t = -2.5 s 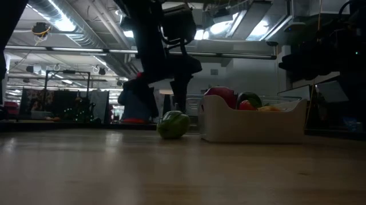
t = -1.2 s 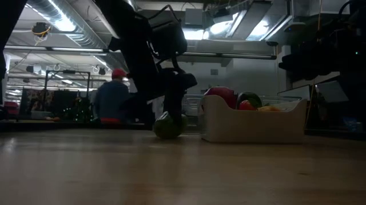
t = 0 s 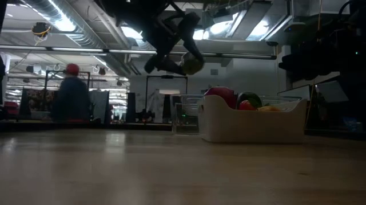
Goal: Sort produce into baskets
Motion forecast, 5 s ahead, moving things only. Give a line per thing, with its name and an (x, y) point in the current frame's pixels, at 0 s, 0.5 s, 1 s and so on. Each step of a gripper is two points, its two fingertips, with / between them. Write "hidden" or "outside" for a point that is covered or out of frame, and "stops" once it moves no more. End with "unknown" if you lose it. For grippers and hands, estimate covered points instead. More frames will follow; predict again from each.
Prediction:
green ridged vegetable: (192, 63) (198, 69) (201, 86) (199, 103) (197, 107) (196, 112) (193, 124) stops
robot's left gripper: (187, 74)/(203, 61) (198, 78)/(210, 65) (197, 92)/(211, 83) (195, 111)/(210, 104) (187, 115)/(203, 110) (190, 113)/(206, 107) (189, 113)/(209, 107) (207, 89)/(224, 80) (197, 34)/(204, 20) (174, 13)/outside (137, 6)/outside

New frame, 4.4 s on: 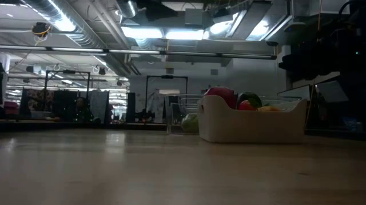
robot's left gripper: (180, 14)/outside (145, 6)/outside (110, 12)/(105, 6) (93, 18)/(90, 15) (97, 41)/(96, 40) (93, 26)/(93, 26) (99, 37)/(99, 37) (100, 54)/(100, 54) stops

